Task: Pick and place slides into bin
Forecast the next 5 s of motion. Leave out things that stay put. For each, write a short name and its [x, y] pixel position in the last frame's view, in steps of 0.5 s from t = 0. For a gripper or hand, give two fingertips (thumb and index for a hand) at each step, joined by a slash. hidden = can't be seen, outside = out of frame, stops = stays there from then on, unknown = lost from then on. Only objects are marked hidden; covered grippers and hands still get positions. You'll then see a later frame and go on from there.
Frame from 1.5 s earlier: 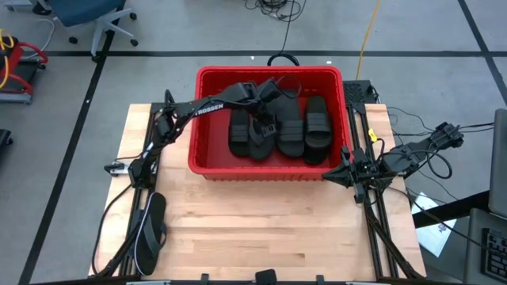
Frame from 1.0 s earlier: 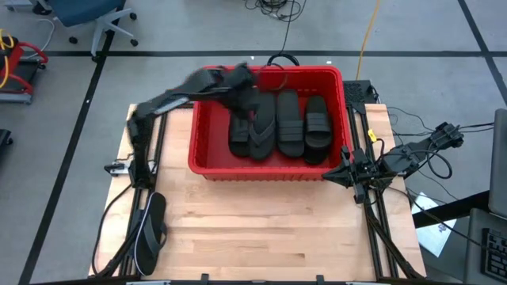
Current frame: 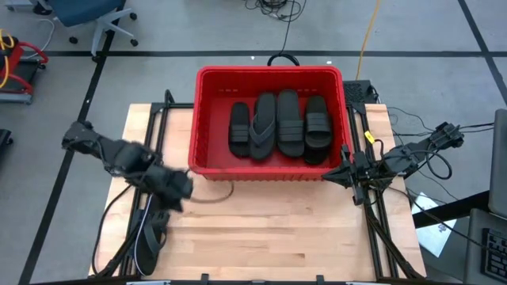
black flip-flop: [151, 234] [151, 234] [151, 234] [151, 234] [151, 234] [150, 236] [154, 229] [172, 213] [211, 180] [226, 155] [230, 128]
robot's left gripper: [182, 212]/[182, 212] [145, 243]/[144, 244] [156, 226]/[149, 239] [153, 230]/[147, 239] [153, 230]/[150, 237] [149, 236]/[146, 241] [151, 243]/[150, 243] [159, 227]/[159, 227] [209, 187]/[209, 187] [221, 171]/[221, 171] [229, 143]/[229, 143]
robot's right gripper: [323, 177]/[323, 177] [322, 177]/[322, 177] [320, 178]/[320, 178] [320, 179]/[320, 179] [320, 179]/[320, 179] [320, 179]/[320, 179] [320, 179]/[320, 179] [320, 179]/[320, 179] [318, 173]/[318, 173] [301, 166]/[300, 159] [275, 145]/[272, 140]

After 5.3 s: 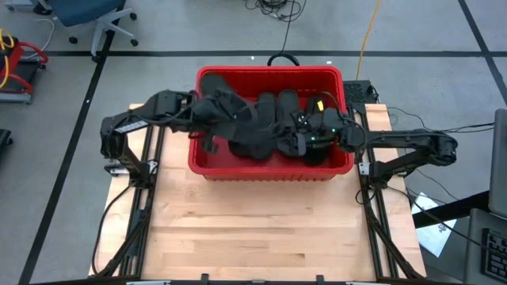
black flip-flop: [232, 112] [235, 112] [236, 112] [241, 114] [246, 112] [251, 110] [256, 106] [256, 103] [242, 113] [229, 87] [240, 72]
robot's left gripper: [233, 123]/[233, 123] [234, 116]/[234, 116] [236, 118]/[236, 118] [243, 117]/[243, 117] [247, 120]/[247, 120] [250, 124]/[250, 124] [238, 115]/[238, 120] [215, 118]/[219, 131] [187, 111]/[190, 126] [198, 102]/[201, 115] [222, 92]/[225, 100]
robot's right gripper: [268, 141]/[266, 139] [274, 122]/[271, 121] [276, 113]/[275, 112] [271, 111]/[269, 111] [270, 114]/[266, 115] [269, 121]/[267, 121] [271, 112]/[270, 112] [263, 106]/[263, 106] [241, 111]/[241, 111] [228, 96]/[228, 96] [242, 87]/[242, 87]

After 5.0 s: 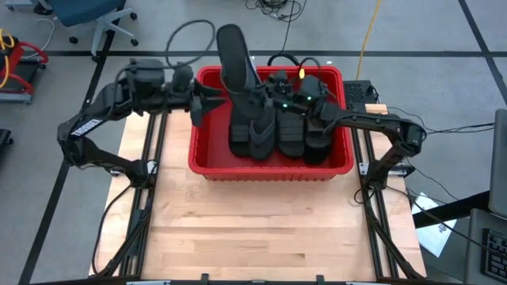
black flip-flop: [240, 72] [243, 68] [246, 64] [248, 61] [247, 64] [247, 68] [242, 76] [244, 80] [244, 95] [246, 99] [246, 103]
robot's left gripper: [222, 92]/[225, 100] [222, 81]/[226, 90] [225, 73]/[228, 81] [233, 73]/[236, 81] [238, 73]/[241, 81] [239, 82]/[239, 82] [238, 91]/[238, 92] [205, 94]/[203, 107] [215, 108]/[211, 122] [229, 106]/[226, 115] [229, 103]/[226, 113]
robot's right gripper: [242, 87]/[242, 87] [254, 76]/[254, 76] [258, 74]/[258, 74] [257, 78]/[257, 78] [255, 83]/[255, 83] [253, 84]/[253, 84] [253, 84]/[253, 84] [254, 83]/[254, 83] [252, 96]/[252, 96] [250, 103]/[250, 103] [250, 105]/[250, 105]

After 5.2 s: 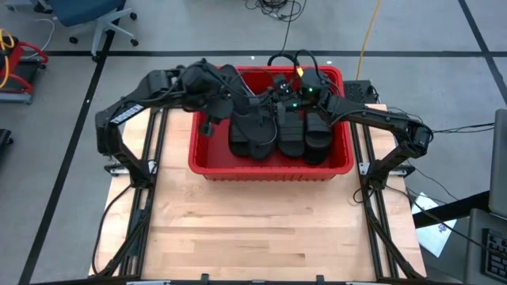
black flip-flop: [246, 105] [246, 105] [237, 107] [232, 110] [233, 114] [234, 117] [233, 124] [232, 130] stops
human hand: outside outside outside outside outside [200, 283]/[189, 272] [199, 283]/[188, 275] [198, 283]/[188, 279] [205, 282]/[190, 274] [214, 279]/[192, 265] [217, 279]/[190, 265]
robot's left gripper: [235, 106]/[232, 116] [240, 113]/[237, 122] [233, 119]/[233, 119] [220, 128]/[220, 128] [219, 135]/[219, 135] [227, 125]/[227, 125] [223, 131]/[223, 131] [223, 136]/[223, 136] [220, 141]/[220, 141] [232, 135]/[232, 135] [236, 124]/[234, 127]
robot's right gripper: [250, 106]/[250, 106] [249, 107]/[249, 107] [249, 108]/[249, 108] [249, 104]/[248, 101] [253, 102]/[252, 97] [282, 103]/[279, 97] [294, 111]/[292, 104] [294, 106]/[292, 100] [294, 110]/[292, 104] [293, 116]/[291, 110] [293, 117]/[291, 111]

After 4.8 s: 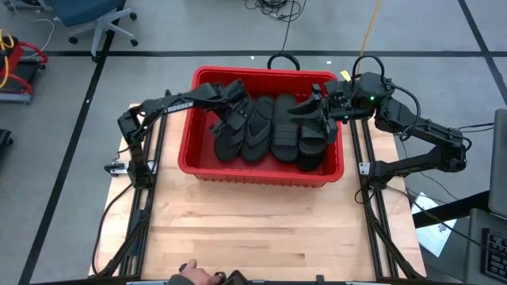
human hand: [219, 277]/[193, 260] [212, 283]/[185, 272] outside outside outside outside outside outside outside outside outside
robot's left gripper: [237, 124]/[235, 126] [234, 127]/[233, 130] [230, 126]/[227, 135] [221, 118]/[216, 131] [221, 119]/[220, 125] [206, 125]/[206, 125] [213, 140]/[213, 140] [198, 126]/[198, 126] [199, 138]/[199, 138] [195, 143]/[195, 143] [192, 147]/[192, 147]
robot's right gripper: [293, 117]/[291, 111] [293, 117]/[291, 111] [293, 117]/[291, 111] [293, 117]/[291, 111] [290, 131]/[289, 127] [310, 157]/[310, 157] [326, 156]/[326, 156] [336, 155]/[336, 155] [336, 157]/[336, 157] [335, 159]/[335, 159] [330, 162]/[330, 162]

